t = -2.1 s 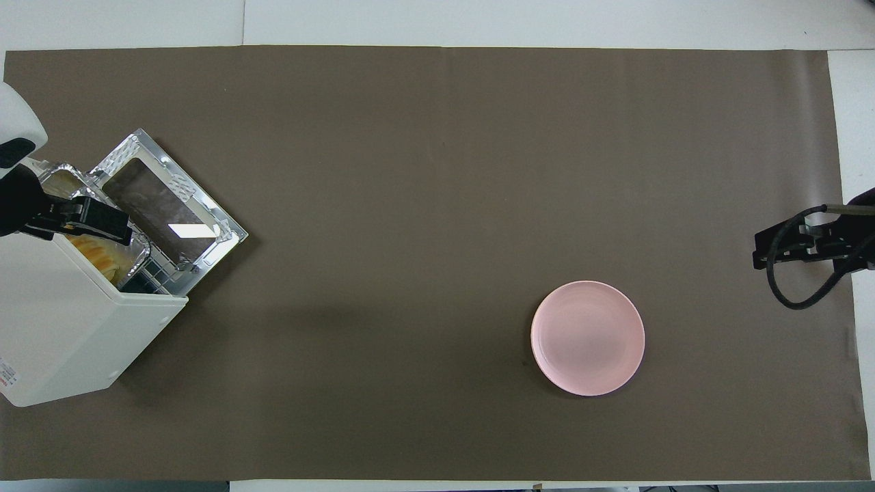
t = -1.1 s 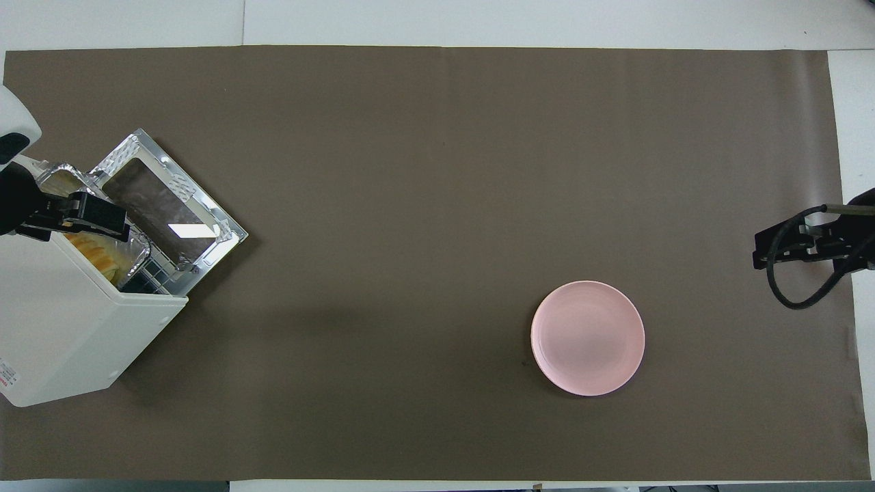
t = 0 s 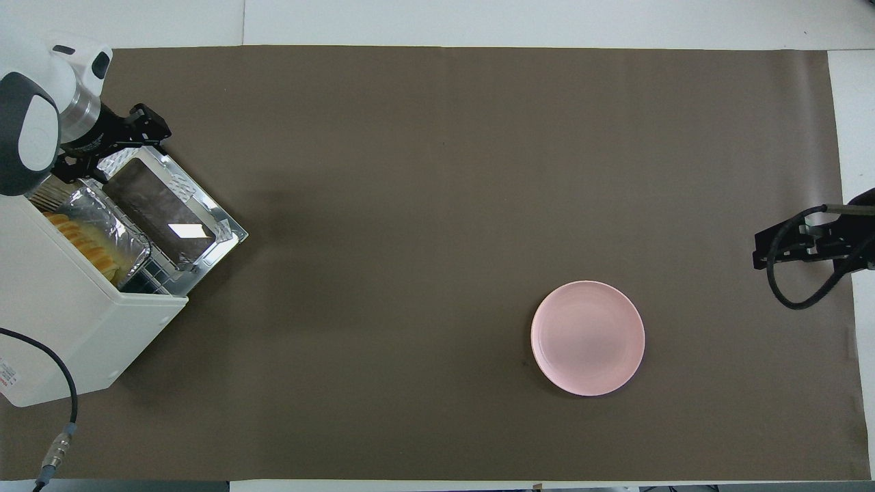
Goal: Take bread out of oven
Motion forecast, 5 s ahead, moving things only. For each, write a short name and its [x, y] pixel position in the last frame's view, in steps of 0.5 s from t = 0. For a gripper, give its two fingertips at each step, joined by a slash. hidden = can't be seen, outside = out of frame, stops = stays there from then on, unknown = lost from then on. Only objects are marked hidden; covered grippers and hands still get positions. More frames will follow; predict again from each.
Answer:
foil tray: [87, 227] [87, 227] [87, 227] [88, 227] [100, 223] [210, 206] [350, 225] [475, 243] [493, 250] [501, 256] [500, 257]
golden ridged bread loaf: [85, 242] [85, 242] [85, 242] [85, 242] [93, 236] [205, 207] hidden hidden hidden hidden [484, 258]
robot's left gripper: [135, 154]/[80, 184] [135, 178]/[85, 211] [139, 186]/[95, 216] [131, 202]/[106, 218] [134, 192]/[133, 192] [274, 171]/[273, 171] [433, 204]/[432, 204] [516, 244]/[515, 244] [534, 249]/[524, 251] [526, 215]/[475, 226] [403, 161]/[346, 181]
robot's right gripper: [835, 267]/[759, 260] [835, 266]/[759, 260] [835, 266]/[759, 260] [835, 266]/[760, 260] [835, 266]/[760, 260] [835, 266]/[760, 260] [835, 266]/[760, 260] [836, 271]/[760, 265] [818, 261]/[741, 259] [794, 234]/[720, 235] [686, 216]/[623, 228]

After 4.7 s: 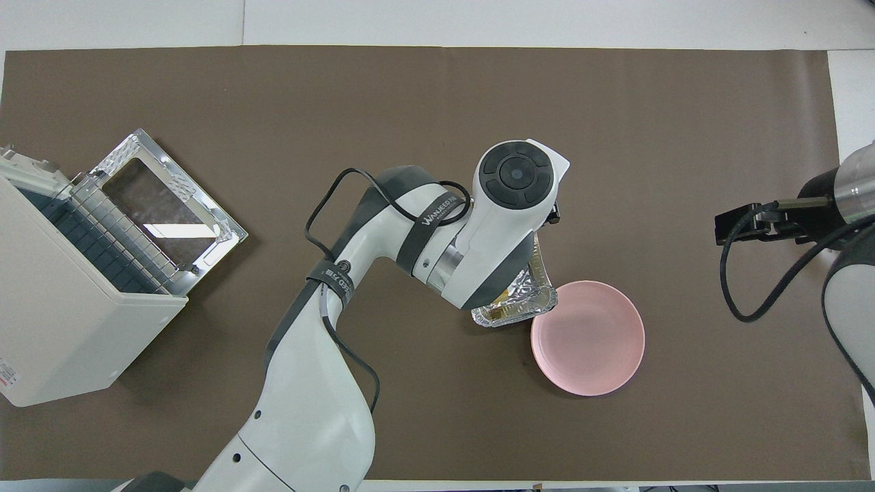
foil tray: [500, 257] [500, 257] [500, 257] [500, 257] [500, 257] [516, 226] [558, 185] [584, 183] [594, 184] stops
golden ridged bread loaf: [484, 258] [484, 258] [484, 258] [484, 258] [484, 258] [500, 228] [538, 185] [564, 185] [574, 185] stops
robot's left gripper: [490, 191]/[436, 207] [315, 164]/[253, 179] [164, 196]/[94, 200] [129, 265]/[54, 268] [130, 251]/[57, 253] [146, 254]/[72, 251] [140, 245]/[65, 243] stops
robot's right gripper: [762, 225]/[692, 230] [618, 212]/[559, 222] [562, 226]/[510, 233] [558, 240]/[511, 244] [541, 250]/[522, 251] [537, 232]/[536, 232] [598, 185]/[597, 185] [615, 188]/[614, 188] [636, 175]/[619, 175] [639, 157]/[590, 158] [616, 167]/[570, 164]

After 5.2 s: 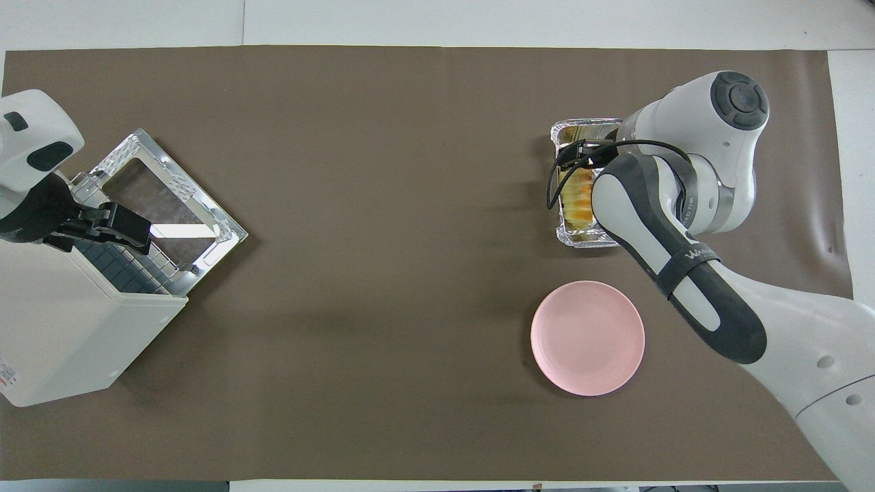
golden ridged bread loaf: [577, 184] [579, 184] [588, 189] [608, 225] [589, 314] [581, 340] stops
robot's right gripper: [609, 170]/[564, 165] [593, 174]/[569, 171] [589, 171]/[585, 170] [612, 206]/[607, 205] [585, 304]/[581, 304] [580, 327]/[575, 327] [590, 326]/[568, 325] [663, 269]/[603, 269] [775, 247]/[702, 247] [806, 237]/[731, 232] [821, 221]/[745, 215]

